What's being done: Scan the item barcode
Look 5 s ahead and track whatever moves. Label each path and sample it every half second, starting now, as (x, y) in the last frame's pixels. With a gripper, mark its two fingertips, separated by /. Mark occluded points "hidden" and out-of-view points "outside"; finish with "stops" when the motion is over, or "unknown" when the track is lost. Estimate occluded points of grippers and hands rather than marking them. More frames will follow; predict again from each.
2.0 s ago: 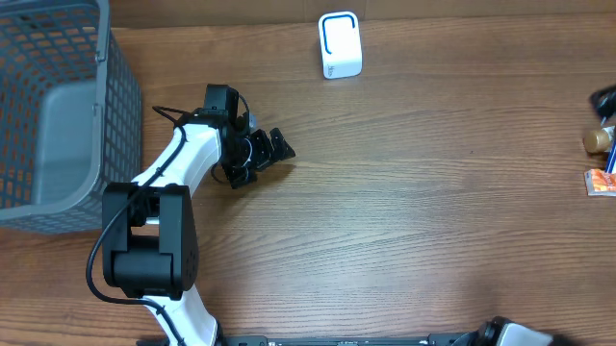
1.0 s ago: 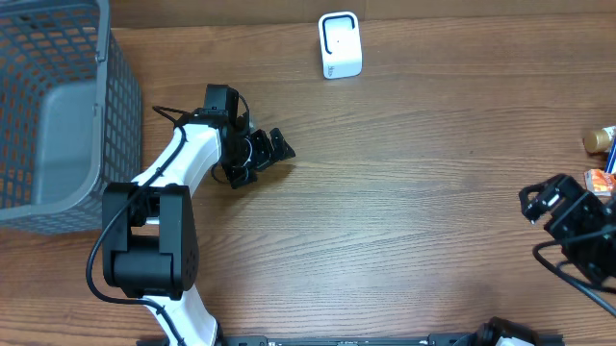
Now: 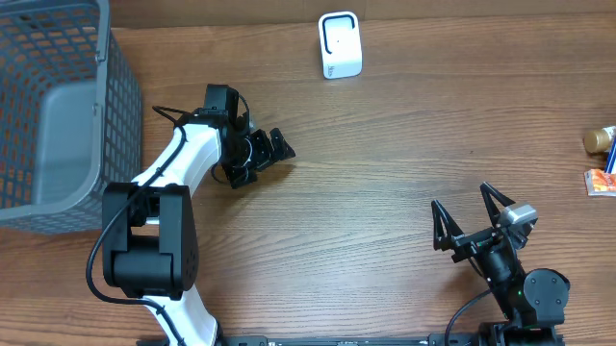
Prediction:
robot's left gripper: (258, 176)/(291, 155) (258, 176)/(291, 155) (258, 176)/(291, 155) (258, 176)/(291, 155) (258, 176)/(291, 155) (258, 176)/(291, 155) (257, 176)/(290, 155) (256, 178)/(290, 157) (262, 149)/(302, 143) (234, 172)/(280, 185) (215, 204)/(264, 219)
robot's right gripper: (434, 201)/(479, 185) (441, 201)/(489, 186) (442, 202)/(492, 190) (449, 200)/(503, 189) (452, 199)/(506, 189) stops

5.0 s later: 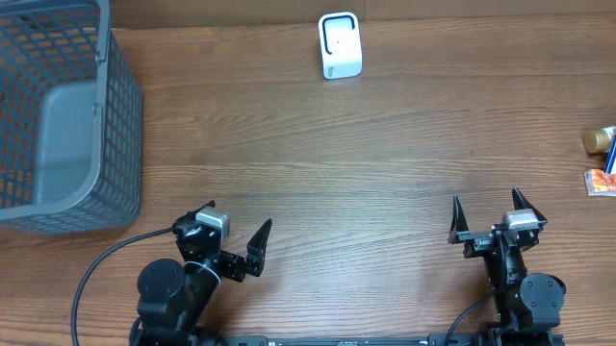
robot's left gripper: (215, 204)/(264, 219) (182, 196)/(235, 201) (182, 200)/(231, 200) (176, 205)/(226, 201) stops

